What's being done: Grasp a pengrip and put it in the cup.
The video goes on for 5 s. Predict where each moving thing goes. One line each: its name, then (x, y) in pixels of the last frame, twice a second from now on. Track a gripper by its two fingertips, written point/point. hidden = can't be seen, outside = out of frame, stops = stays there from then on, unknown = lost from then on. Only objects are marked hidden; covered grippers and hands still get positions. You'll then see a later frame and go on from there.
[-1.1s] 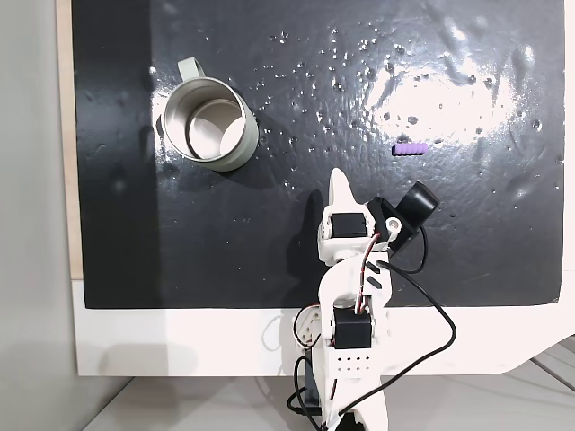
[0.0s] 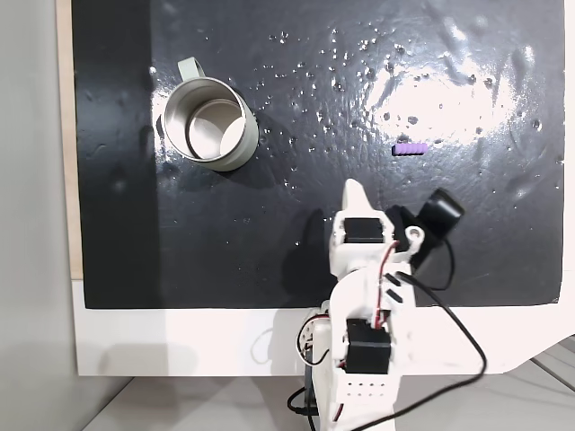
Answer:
purple pen grip: (410, 149) (410, 149) (410, 149) (410, 149) (410, 149) (410, 149) (415, 160) hidden hidden hidden hidden
gripper: (356, 185)/(356, 185) (417, 177)/(425, 149) (412, 183)/(413, 141) (420, 177)/(419, 138) (419, 170)/(416, 134) (413, 169)/(411, 145) (418, 163)/(418, 162) (424, 174)/(424, 172) (410, 175)/(410, 173) (312, 150)/(312, 149) (259, 109)/(258, 108)

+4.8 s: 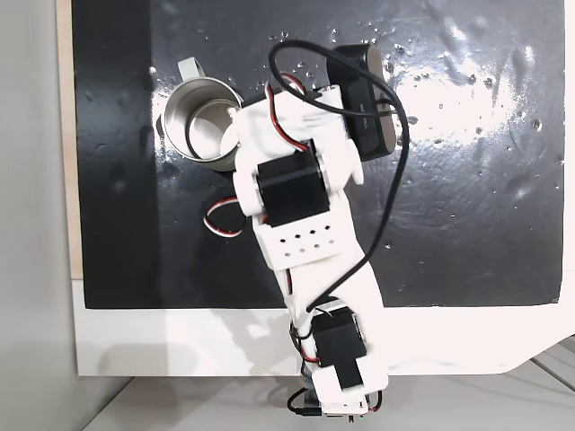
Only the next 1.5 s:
gripper: (276, 127)/(275, 125) (221, 109)/(220, 108) (203, 121)/(190, 102) (205, 120)/(167, 65)

